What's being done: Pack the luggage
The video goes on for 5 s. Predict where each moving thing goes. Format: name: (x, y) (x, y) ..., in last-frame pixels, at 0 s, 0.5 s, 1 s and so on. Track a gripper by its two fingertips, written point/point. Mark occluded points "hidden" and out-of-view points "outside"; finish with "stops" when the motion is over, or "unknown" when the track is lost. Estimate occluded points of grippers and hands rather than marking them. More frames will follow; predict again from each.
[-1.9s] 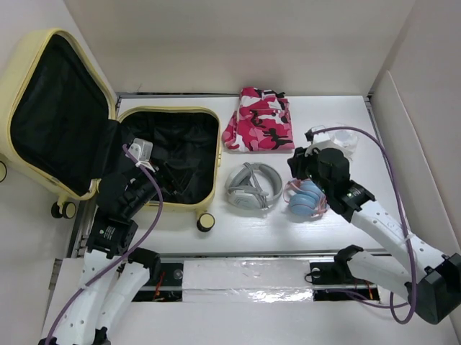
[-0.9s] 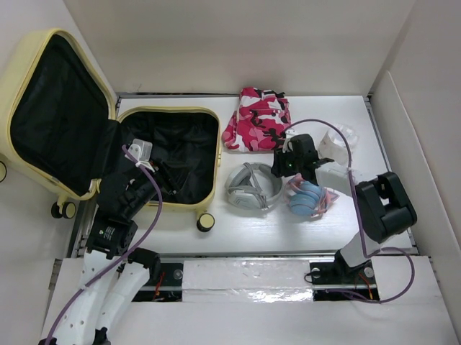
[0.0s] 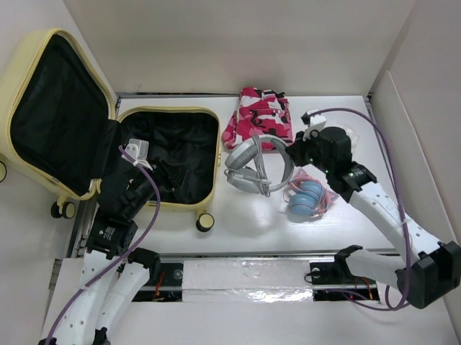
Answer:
grey headphones: (259, 165) (204, 170) (149, 175) (141, 177) stops
pink and blue cat-ear headphones: (309, 196) (309, 196) (309, 196) (309, 196) (309, 196) (309, 196) (306, 195) (299, 195) (295, 192) (311, 182) (314, 180)
robot's left gripper: (178, 160)/(189, 162) (161, 160)/(174, 158) (154, 158)/(167, 156) (154, 158)/(167, 156) (155, 159)/(168, 157) (160, 160)/(172, 159) stops
robot's right gripper: (287, 148)/(287, 148) (225, 117)/(225, 117) (166, 152)/(166, 152) (155, 159)/(167, 152) (254, 136)/(254, 136) (343, 179)/(353, 188) (323, 189)/(331, 198) (316, 191)/(320, 198) (314, 193)/(315, 195) (318, 165)/(318, 165) (328, 170)/(334, 175)

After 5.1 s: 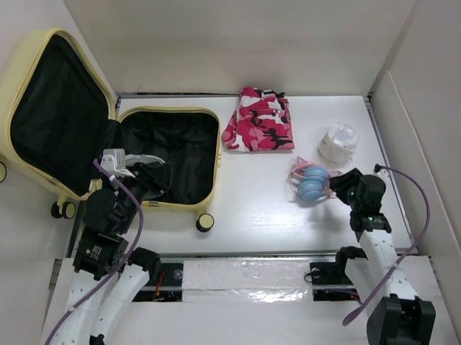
pink and blue cat-ear headphones: (313, 180) (312, 182) (298, 176) (241, 152) (185, 138) (180, 153) (184, 160) stops
white drawstring pouch: (339, 144) (339, 144) (339, 144) (339, 144) (339, 144) (339, 144) (339, 144) (338, 140) (336, 132) (303, 121) (201, 104)
robot's left gripper: (160, 161)/(173, 161) (160, 161)/(173, 161) (160, 161)/(172, 161) (159, 161)/(172, 161) (140, 164)/(153, 162) (142, 164)/(155, 162) (149, 163)/(162, 162) (154, 162)/(167, 161) stops
robot's right gripper: (331, 177)/(338, 184) (325, 191)/(331, 197) (325, 181)/(326, 182) (279, 143)/(280, 143) (198, 127)/(199, 127) (186, 137)/(201, 137) (308, 112)/(318, 117) (329, 131)/(348, 141) (336, 126)/(338, 127) (322, 124)/(322, 124) (198, 97)/(198, 97)

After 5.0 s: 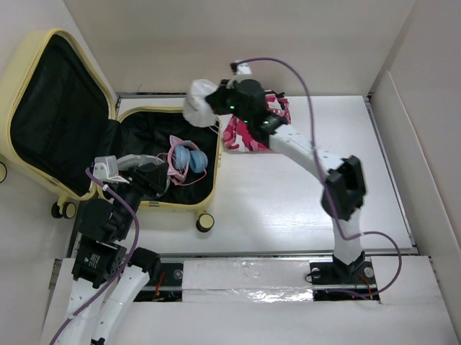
white drawstring pouch: (201, 103) (139, 136) stops
pink camouflage garment: (260, 121) (260, 121) (260, 121) (260, 121) (260, 121) (274, 137) (281, 153) (279, 157) (281, 157) (285, 153) (262, 149)
robot's left gripper: (154, 162)/(167, 161) (153, 162)/(166, 161) (156, 161)/(168, 160) (167, 161)/(170, 161) (181, 158)/(183, 158) (237, 165)/(239, 165) (248, 169)/(269, 167) (239, 183)/(258, 175) (252, 175)/(268, 165) (258, 165)/(260, 164) (254, 127)/(256, 127)
robot's right gripper: (207, 98)/(207, 98) (163, 138)/(172, 139) (244, 84)/(244, 84) (294, 130)/(305, 138) (287, 130)/(287, 130) (304, 150)/(304, 150) (293, 166)/(296, 174) (312, 146)/(315, 148) (290, 160)/(295, 160) (295, 156)/(300, 155) (301, 155)/(308, 155)

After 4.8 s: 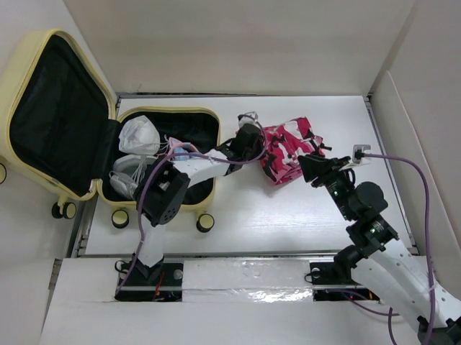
yellow suitcase: (110, 131) (110, 131) (110, 131) (110, 131) (110, 131) (110, 131) (110, 131) (110, 131) (131, 131) (146, 137) (159, 147)
pink camouflage garment: (287, 150) (225, 147) (171, 146) (165, 149) (163, 151) (162, 151) (161, 151) (161, 151) (163, 150) (164, 149) hidden
robot's left gripper: (262, 150)/(264, 149) (187, 109)/(189, 109) (133, 145)/(135, 143) (121, 154)/(123, 152) (104, 137)/(106, 134) (65, 189)/(73, 168) (53, 188)/(60, 172) (44, 180)/(46, 174) (80, 160)/(83, 157) (130, 165)/(147, 164) (187, 151)/(201, 160)
robot's right gripper: (300, 154)/(307, 154) (307, 155)/(314, 155) (308, 157)/(315, 157) (304, 159)/(312, 159) (303, 161)/(303, 161) (297, 166)/(297, 166) stops

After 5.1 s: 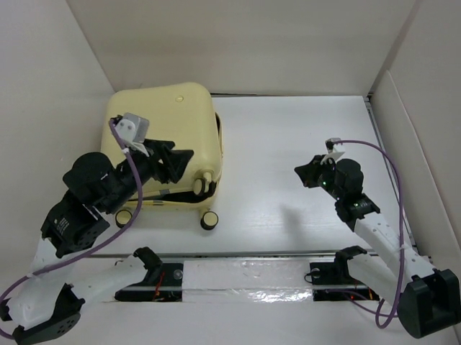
yellow suitcase: (162, 149) (162, 149) (162, 149) (169, 149) (202, 149) (226, 144) (234, 148) (235, 149) (235, 149) (232, 149) (234, 145)
robot's left gripper: (177, 142)/(195, 149) (109, 106)/(120, 99) (72, 151)/(81, 141) (90, 165)/(98, 155) (142, 175)/(149, 165) (162, 173)/(168, 167) (206, 196)/(216, 192) (179, 146)/(194, 137) (170, 98)/(186, 87) (160, 130)/(170, 120) (160, 157)/(168, 147)
robot's right gripper: (295, 168)/(295, 168) (290, 170)/(290, 170) (289, 168)/(289, 168) (289, 167)/(289, 167) (292, 150)/(300, 151) (277, 124)/(285, 125) (273, 96)/(291, 99) (313, 96)/(313, 96) (308, 165)/(308, 165) (295, 159)/(296, 159) (282, 137)/(284, 137)

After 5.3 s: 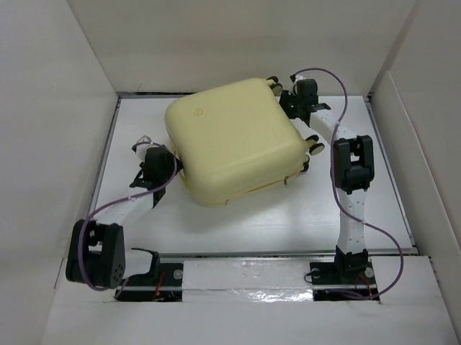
yellow suitcase: (239, 141) (237, 143) (238, 143) (239, 143) (239, 142) (239, 142) (247, 142) (256, 143) (267, 146) (271, 145) (260, 139)
robot's left gripper: (169, 169)/(179, 160) (182, 183)/(191, 177) (186, 186)/(195, 180) (190, 184)/(195, 180) (188, 184)/(195, 180) (190, 183)/(195, 179) (199, 184)/(203, 181) (223, 195)/(227, 193) (219, 187)/(223, 185) (219, 188)/(223, 186) (218, 191)/(226, 187)
robot's right gripper: (273, 114)/(277, 114) (276, 90)/(285, 91) (265, 183)/(265, 183) (250, 203)/(256, 200) (247, 199)/(251, 196) (245, 198)/(245, 198) (258, 195)/(258, 195) (282, 199)/(282, 199) (268, 220)/(268, 220) (272, 201)/(272, 201) (282, 198)/(282, 198)

